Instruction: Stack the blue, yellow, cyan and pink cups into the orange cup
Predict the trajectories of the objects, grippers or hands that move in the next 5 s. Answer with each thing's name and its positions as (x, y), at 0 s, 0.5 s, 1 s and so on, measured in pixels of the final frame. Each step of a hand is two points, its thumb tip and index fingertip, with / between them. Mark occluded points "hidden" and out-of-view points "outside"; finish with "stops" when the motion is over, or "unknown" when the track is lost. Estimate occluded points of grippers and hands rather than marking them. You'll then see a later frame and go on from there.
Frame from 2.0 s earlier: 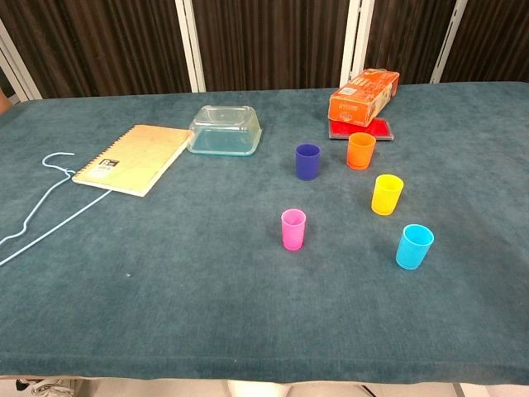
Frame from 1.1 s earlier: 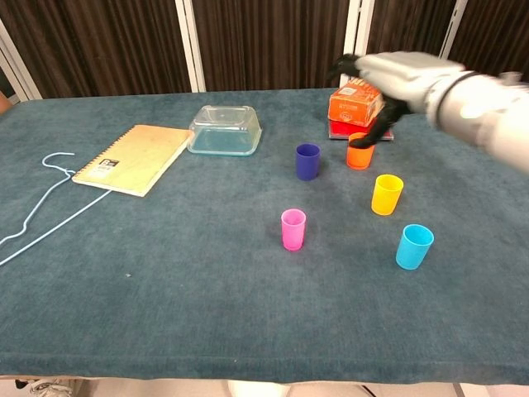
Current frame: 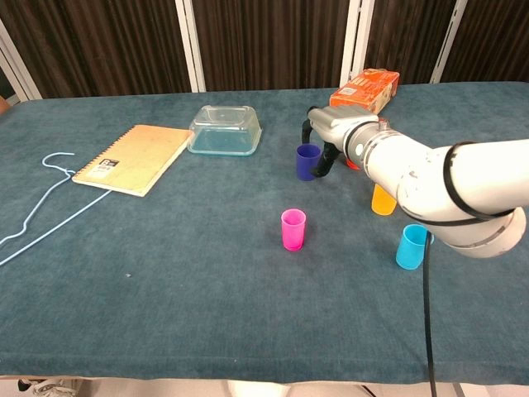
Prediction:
dark blue cup: (308, 162) (311, 138) (371, 118) (360, 150) stops
yellow cup: (387, 194) (387, 194) (387, 194) (387, 194) (387, 194) (387, 194) (383, 166) (371, 127) (362, 142) (360, 148) (360, 148)
right robot hand: (313, 172)/(305, 145) (315, 148)/(310, 122) (377, 127)/(372, 99) (369, 142)/(356, 93) (382, 173)/(349, 117) (394, 198)/(371, 169) (390, 172)/(376, 147) (374, 132)/(367, 109) (370, 135)/(360, 102) (362, 176)/(327, 121) (415, 254)/(365, 205)

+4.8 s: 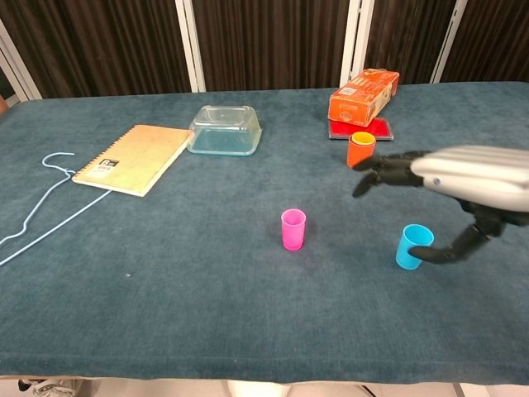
cyan cup: (414, 246) (414, 246) (415, 240) (409, 210) (382, 113) (366, 121) (364, 142) hidden (361, 147) (361, 147) hidden
pink cup: (293, 229) (293, 229) (293, 229) (293, 229) (293, 229) (293, 229) (293, 229) (293, 229) (293, 229) (293, 229) (293, 207)
right robot hand: (411, 251)/(355, 195) (421, 258)/(380, 221) (420, 250)/(392, 222) (413, 218)/(396, 198) (381, 120)/(374, 99) (366, 127)/(360, 106) (358, 147)/(344, 111) (324, 203)/(289, 150) (313, 229)/(287, 197) (306, 233)/(291, 211) (303, 213)/(293, 189)

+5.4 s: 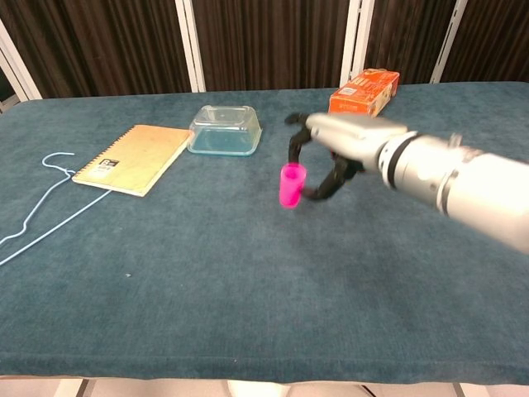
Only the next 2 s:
pink cup: (292, 184) (338, 133) (374, 114) (367, 128) (361, 146)
right robot hand: (302, 192)/(293, 165) (345, 139)/(342, 115) (380, 119)/(380, 98) (376, 129)/(372, 102) (381, 132)/(367, 75)

